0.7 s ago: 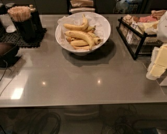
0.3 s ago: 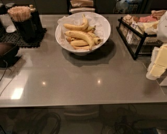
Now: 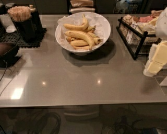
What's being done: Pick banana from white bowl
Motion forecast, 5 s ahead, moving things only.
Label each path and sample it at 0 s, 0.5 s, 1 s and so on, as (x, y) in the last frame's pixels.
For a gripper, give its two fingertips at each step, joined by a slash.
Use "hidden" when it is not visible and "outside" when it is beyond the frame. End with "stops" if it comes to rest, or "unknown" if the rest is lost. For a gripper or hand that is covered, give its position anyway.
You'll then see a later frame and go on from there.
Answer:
robot gripper with yellow fingers: (147, 74)/(145, 29) (126, 57)/(124, 21) (118, 51)/(116, 18) (111, 47)/(111, 17) (104, 44)/(106, 17) (98, 43)/(100, 24) (91, 42)/(92, 26) (84, 41)/(84, 24) (82, 39)/(81, 23) (82, 40)/(83, 26) (83, 40)/(85, 29)

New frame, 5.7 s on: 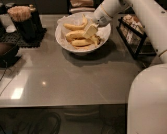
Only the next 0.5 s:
spotted yellow banana: (84, 36) (86, 32)
robot gripper with yellow fingers: (85, 37)/(86, 29) (88, 34)/(88, 25)

